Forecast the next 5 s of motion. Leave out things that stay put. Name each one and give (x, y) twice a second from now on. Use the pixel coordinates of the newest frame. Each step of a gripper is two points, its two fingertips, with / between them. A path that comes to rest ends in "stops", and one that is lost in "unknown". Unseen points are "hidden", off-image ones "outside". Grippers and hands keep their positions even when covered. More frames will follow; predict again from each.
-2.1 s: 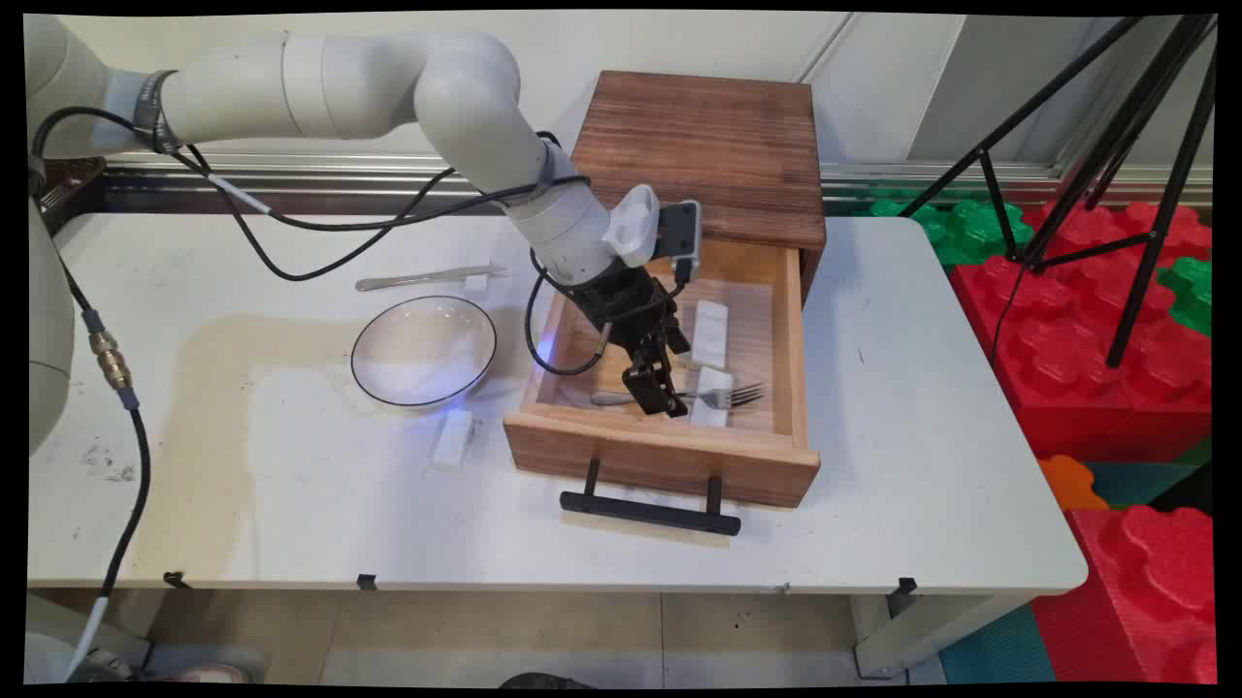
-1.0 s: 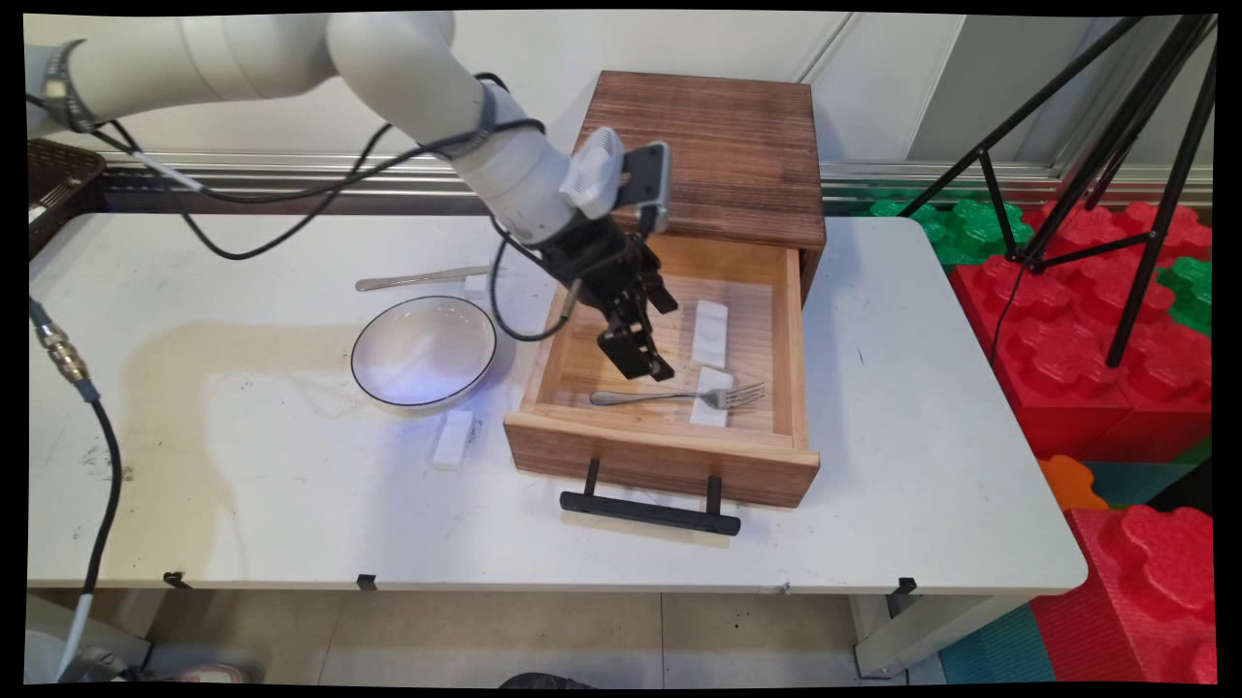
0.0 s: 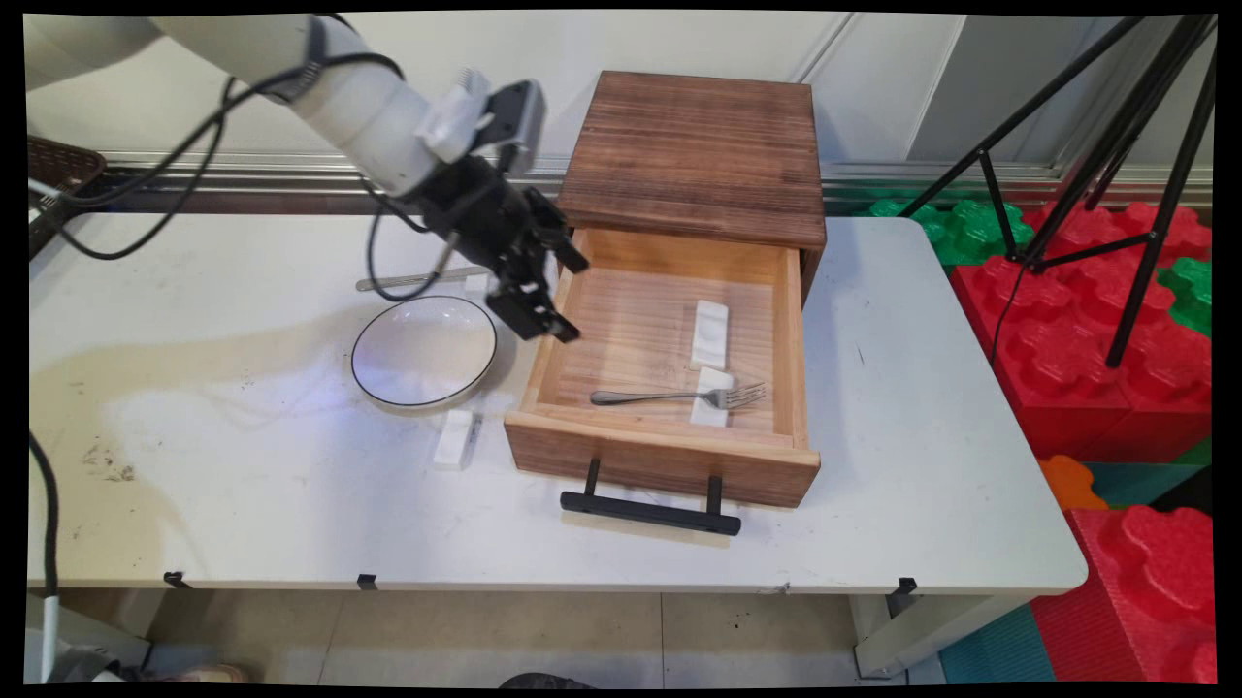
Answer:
black robot gripper: (572, 335)/(584, 266) (507, 304)/(517, 238) (473, 277)/(478, 215) (455, 264)/(458, 207) (439, 266)/(438, 213) (423, 276)/(425, 223) (415, 288)/(421, 235) (414, 290)/(422, 244) (415, 284)/(422, 263) stops

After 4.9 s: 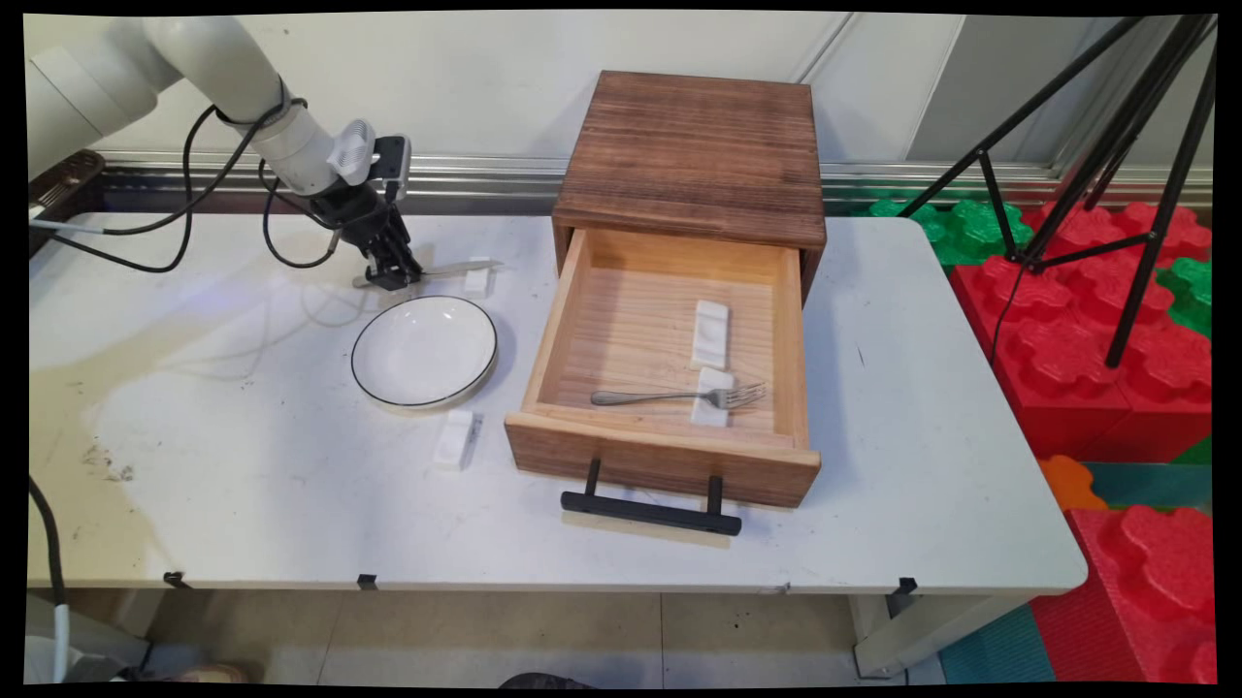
silver table knife: (427, 271) (422, 258) (425, 239) (438, 213) (486, 193) (553, 186) (621, 204) (672, 240) (691, 273) (693, 293) (689, 307)
black robot gripper: (413, 279)/(417, 269) (410, 266)/(414, 256) (411, 248)/(415, 238) (419, 224)/(425, 213) (465, 205)/(471, 193) (529, 200)/(535, 187) (596, 219)/(600, 205) (649, 253)/(653, 240) (671, 285)/(675, 271) (673, 305)/(677, 291) (672, 317)/(674, 303)

